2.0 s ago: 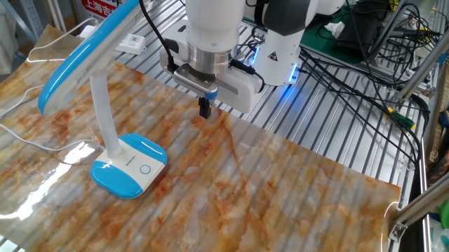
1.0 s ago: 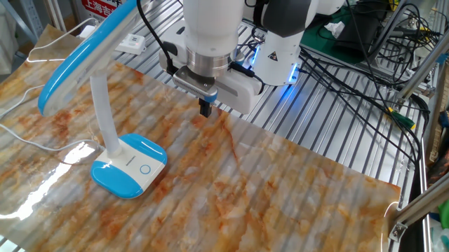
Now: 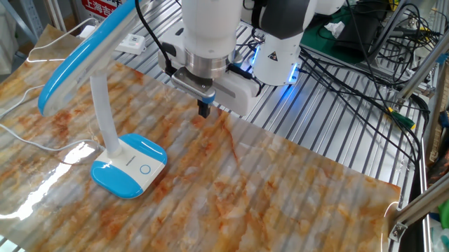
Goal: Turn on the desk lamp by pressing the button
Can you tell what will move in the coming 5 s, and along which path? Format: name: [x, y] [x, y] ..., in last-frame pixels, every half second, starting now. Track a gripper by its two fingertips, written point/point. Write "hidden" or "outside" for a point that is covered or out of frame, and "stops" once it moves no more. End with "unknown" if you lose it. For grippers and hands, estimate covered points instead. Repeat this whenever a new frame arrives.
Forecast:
gripper: [204, 115]/[204, 115] [206, 118]/[206, 118] [197, 121]/[197, 121] [199, 120]/[199, 120] [202, 119]/[202, 119] [202, 120]/[202, 120] [198, 120]/[198, 120] [188, 118]/[188, 118] stops

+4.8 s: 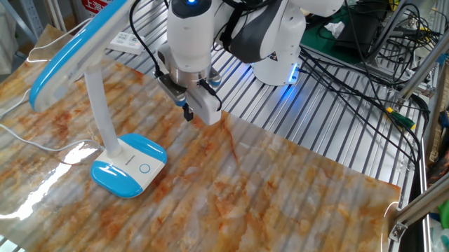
gripper: [188, 118]/[188, 118] [194, 121]/[194, 121] [200, 126]/[200, 126] [200, 129]/[200, 129] [197, 138]/[197, 138] [195, 143]/[195, 143] [195, 152]/[195, 152] stops

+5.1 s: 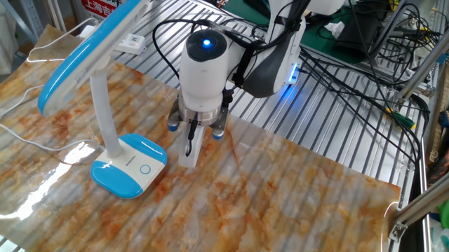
gripper: [194, 154]/[194, 154] [194, 153]/[194, 153] [194, 153]/[194, 153] [194, 153]/[194, 153] [194, 153]/[194, 153] [194, 153]/[194, 153] [198, 140]/[190, 167] stops

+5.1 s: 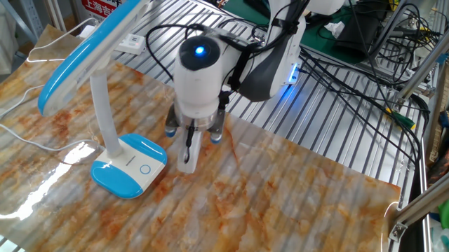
gripper: [197, 141]/[191, 168] [193, 143]/[186, 172] [185, 150]/[174, 180] [180, 153]/[165, 183] [179, 152]/[163, 182] [176, 147]/[159, 175] [173, 147]/[155, 174] [170, 147]/[152, 174] [165, 145]/[145, 171] [168, 141]/[148, 166] [171, 139]/[151, 163]

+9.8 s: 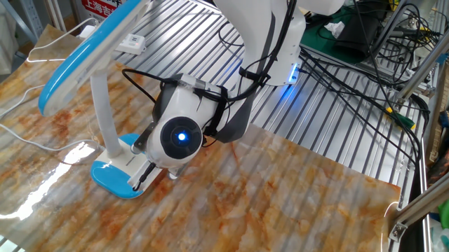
gripper: [165, 144]/[146, 168] [165, 144]/[146, 168] [168, 139]/[149, 164] [170, 139]/[151, 164] [173, 138]/[155, 164] [178, 136]/[162, 163] [181, 133]/[169, 163] [181, 133]/[170, 163] [177, 134]/[170, 165] stops

